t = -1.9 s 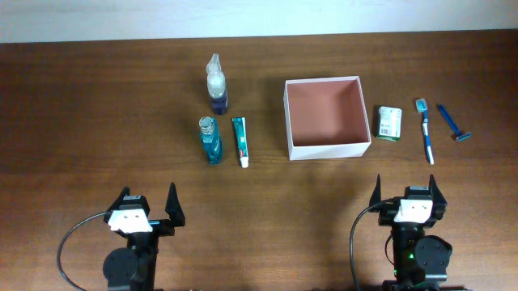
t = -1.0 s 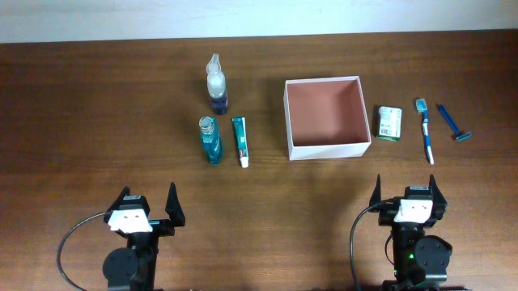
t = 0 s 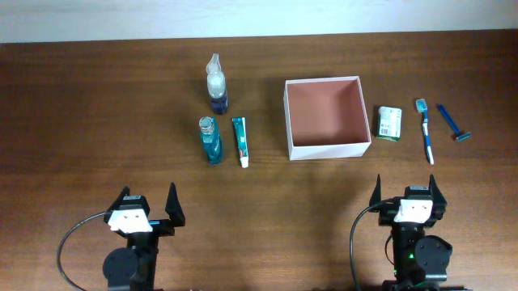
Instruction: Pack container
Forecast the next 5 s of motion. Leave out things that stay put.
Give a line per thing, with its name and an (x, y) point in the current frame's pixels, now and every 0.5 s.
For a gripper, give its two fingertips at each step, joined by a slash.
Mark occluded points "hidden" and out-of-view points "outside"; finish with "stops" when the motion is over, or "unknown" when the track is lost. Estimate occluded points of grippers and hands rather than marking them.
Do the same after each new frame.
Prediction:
robot's left gripper: (129, 189)/(171, 185) (129, 189)/(171, 185) (129, 189)/(171, 185) (127, 172)/(173, 175) (133, 66)/(182, 86) (189, 82)/(228, 91) (187, 117)/(225, 115) (187, 134)/(225, 129) (184, 134)/(223, 132) (194, 140)/(231, 141) (200, 139)/(221, 140)

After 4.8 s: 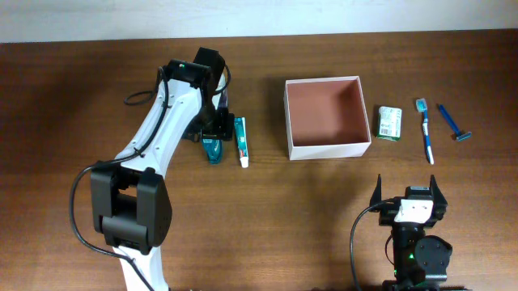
teal mouthwash bottle: (210, 141) (210, 141) (212, 117) (259, 82) hidden hidden (297, 89) (297, 93) (297, 99) stops
robot's left gripper: (196, 139)/(226, 140) (203, 139)/(218, 139) (205, 123)/(219, 124) (245, 81)/(260, 83) (298, 68)/(313, 72) (297, 86)/(311, 90) (291, 89)/(306, 91) (289, 88)/(304, 91) (285, 82)/(309, 86) (235, 32)/(271, 34) (198, 59)/(231, 58)

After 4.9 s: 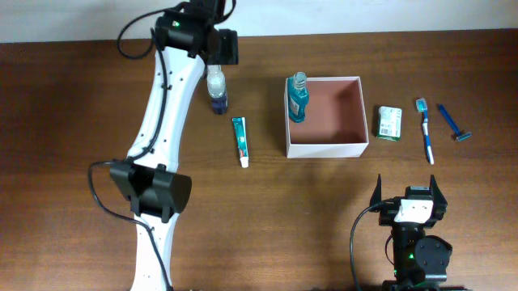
clear pump bottle with purple liquid: (217, 86) (217, 86) (217, 86) (217, 86) (217, 86) (217, 71) (242, 50) (278, 53) hidden (331, 66) (330, 73)
robot's left gripper: (196, 54)/(229, 53) (204, 79)/(234, 80) (208, 84)/(233, 85) (205, 84)/(229, 85) (209, 84)/(225, 84) (208, 77)/(224, 78) (227, 41)/(246, 42) (279, 40)/(299, 44) (304, 33)/(325, 39) (326, 49)/(345, 56) (326, 65)/(344, 71)

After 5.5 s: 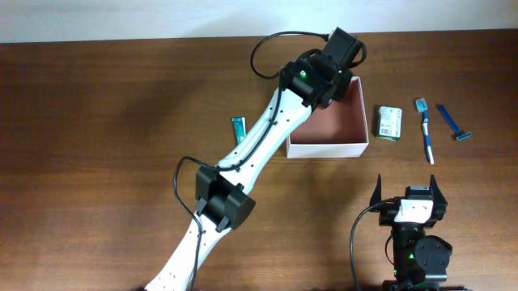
clear pump bottle with purple liquid: (328, 81) (324, 88) (326, 93) stops
robot's left gripper: (322, 71)/(339, 77) (316, 75)/(334, 82) (317, 69)/(338, 77) (307, 33)/(342, 45) (151, 10)/(199, 4) (107, 66)/(147, 51) (111, 74)/(151, 60) stops
robot's right gripper: (380, 177)/(426, 178) (381, 177)/(427, 178) (380, 177)/(426, 178) (381, 177)/(427, 178) (381, 177)/(427, 178) (378, 177)/(424, 177) (386, 165)/(436, 164) (388, 157)/(439, 150) (373, 101)/(416, 100) (384, 109)/(421, 117) (376, 110)/(410, 119)

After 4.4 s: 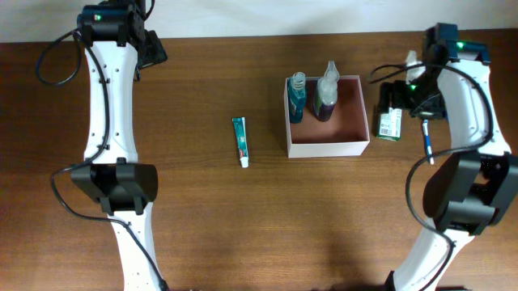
green and white soap box: (389, 123) (389, 123) (389, 123) (389, 123) (392, 123) (394, 122) (402, 93) (361, 93) (357, 98) (341, 120) (339, 122)
robot's right gripper: (380, 112)/(417, 118) (378, 108)/(412, 117) (374, 118)/(407, 126) (377, 123)/(403, 129) (379, 127)/(401, 131) (385, 126)/(398, 128) (388, 96)/(402, 100) (352, 98)/(365, 99) (348, 98)/(363, 99) (342, 97)/(362, 98) (394, 94)/(419, 103)

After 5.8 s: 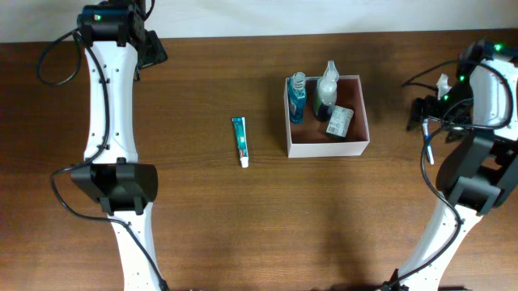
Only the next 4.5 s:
blue and white toothbrush: (426, 131) (426, 131) (426, 131) (426, 131) (424, 131) (421, 132) (408, 126) (365, 103) (339, 94) (346, 97)
robot's right gripper: (409, 131)/(444, 141) (411, 126)/(447, 130) (406, 130)/(441, 131) (402, 141)/(433, 142) (412, 143)/(427, 143) (419, 144)/(420, 144) (420, 133)/(420, 133) (372, 93)/(372, 93) (361, 96)/(363, 96) (359, 86)/(366, 87)

